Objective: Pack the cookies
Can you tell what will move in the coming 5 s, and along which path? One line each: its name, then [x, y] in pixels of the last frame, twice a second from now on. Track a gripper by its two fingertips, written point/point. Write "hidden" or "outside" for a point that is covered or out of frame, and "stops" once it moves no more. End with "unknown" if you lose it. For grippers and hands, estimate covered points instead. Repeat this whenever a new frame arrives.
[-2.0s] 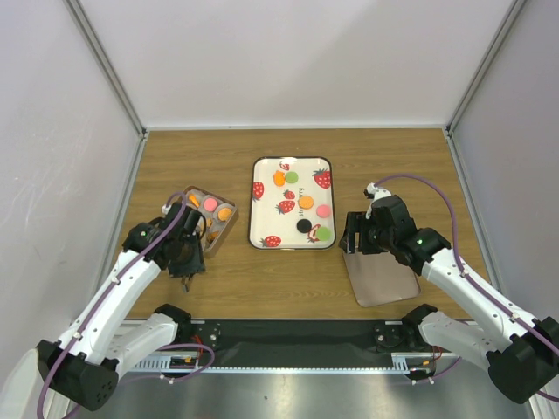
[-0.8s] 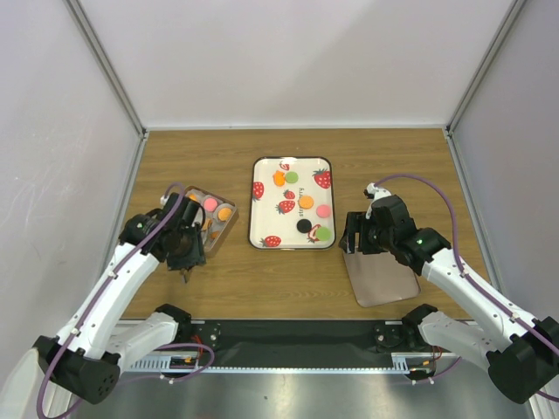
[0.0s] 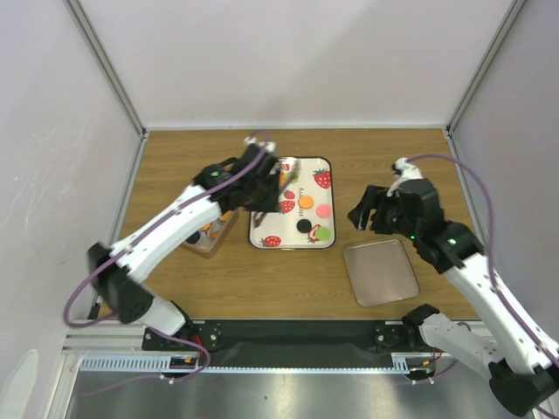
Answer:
metal tongs: [274, 194] [359, 188] [369, 196] stops
robot's left gripper: [265, 206]/[279, 207] [352, 199]/[365, 202] [357, 205]/[373, 210] [360, 199]/[382, 206] [366, 179]/[386, 184] [318, 213]/[334, 213] [312, 251]/[326, 252] [309, 255]/[324, 259] [312, 262]/[326, 266] [315, 264]/[328, 269] [315, 267]/[328, 271]
robot's right gripper: [350, 214]/[372, 216] [385, 206]/[407, 213] [388, 214]/[409, 223] [391, 215]/[412, 226] [391, 210]/[414, 221] [384, 198]/[409, 208] [385, 207]/[408, 218] [407, 235]/[425, 251] [403, 241]/[416, 252] stops

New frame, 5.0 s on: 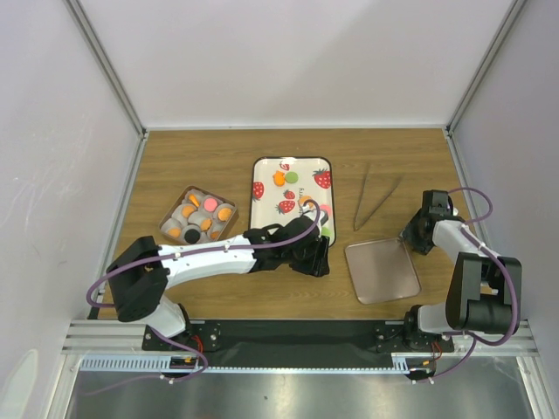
square rose-gold tin lid: [383, 271] [385, 268] [382, 262] [379, 256] [376, 250] [376, 250] [376, 250] [376, 250] [376, 248] [378, 242] [378, 227]
robot's right gripper: [404, 240]/[414, 248] [411, 241]/[420, 249] [410, 244]/[416, 248] [413, 247]/[415, 249] [418, 248]/[418, 248] [412, 247]/[417, 250] [400, 254]/[406, 258] [403, 253]/[410, 259] [402, 262]/[408, 268] [409, 258]/[409, 258] [417, 244]/[417, 244]

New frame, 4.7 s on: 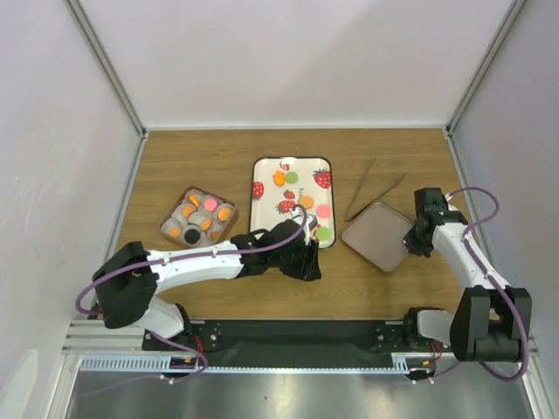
square rose-gold tin lid: [380, 237] [376, 218] [334, 205] [304, 196] [292, 203] [276, 207] [260, 208] [264, 212] [270, 208] [278, 200] [281, 186]
robot's left gripper: [307, 271]/[320, 275] [297, 250]/[317, 253] [275, 210]/[296, 207] [276, 199]/[289, 195] [281, 198]/[282, 198] [258, 206]/[259, 205] [244, 209]/[246, 207] [247, 212]/[248, 210] [250, 209]/[252, 206] [237, 209]/[256, 184] [193, 181]/[210, 154]
robot's right gripper: [413, 251]/[413, 251] [412, 232]/[412, 232] [362, 204]/[362, 204] [341, 197]/[341, 197] [331, 200]/[334, 200] [301, 204]/[324, 191] [267, 245]/[284, 218] [259, 232]/[270, 215] [263, 225]/[265, 222] [269, 219]/[271, 216] [281, 199]/[283, 197]

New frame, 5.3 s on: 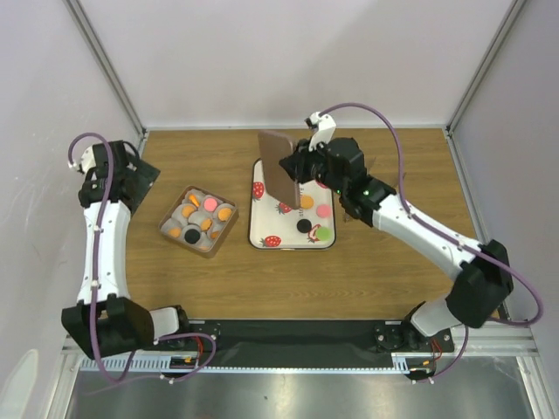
square rose-gold tin lid: [279, 169] [244, 181] [239, 184] [240, 186] [235, 193] [222, 199] [209, 204] [205, 209] [207, 211] [208, 212] [210, 215]
square tin filled with cookies: [199, 221] [199, 221] [201, 221] [207, 222] [213, 222] stops
robot's left gripper: [136, 203]/[153, 177] [138, 223]/[152, 203] [153, 245]/[163, 228] [159, 245]/[167, 227] [168, 248]/[175, 231] [144, 233]/[154, 210] [149, 229]/[162, 204] [156, 227]/[170, 203] [165, 223]/[180, 201] [169, 222]/[185, 202] [171, 224]/[187, 203]
robot's right gripper: [280, 162]/[283, 161] [252, 167]/[254, 168] [256, 168]/[256, 169] [256, 173]/[257, 174] [251, 180]/[251, 181] [240, 187]/[240, 188] [225, 190]/[225, 191] [222, 195]/[222, 196] [223, 198]/[224, 199] [224, 198]/[225, 200] [228, 201]/[228, 202]

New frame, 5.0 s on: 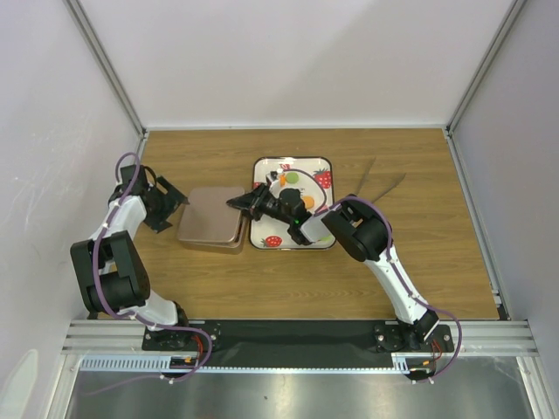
robot's left gripper: [171, 224]/[188, 204] [172, 224]/[189, 204] [175, 224]/[192, 205] [178, 222]/[196, 203] [178, 220]/[197, 203] [180, 219]/[200, 203] [182, 217]/[203, 202] stops
robot's right gripper: [229, 201]/[229, 203] [238, 201]/[239, 204] [248, 200]/[249, 204] [252, 199]/[254, 205] [246, 201]/[253, 209] [242, 206]/[252, 213] [239, 209]/[249, 215] stops

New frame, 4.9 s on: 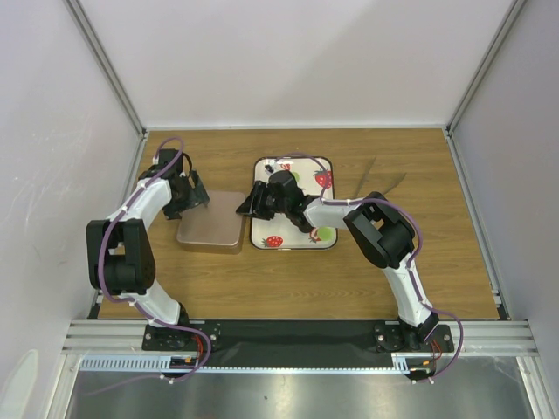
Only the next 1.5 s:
robot's left gripper: [182, 217]/[206, 205] [182, 217]/[206, 205] [177, 199]/[202, 186] [192, 180]/[221, 172]
robot's right gripper: [238, 212]/[245, 214] [238, 211]/[245, 214] [235, 207]/[248, 211] [259, 178]/[274, 183]

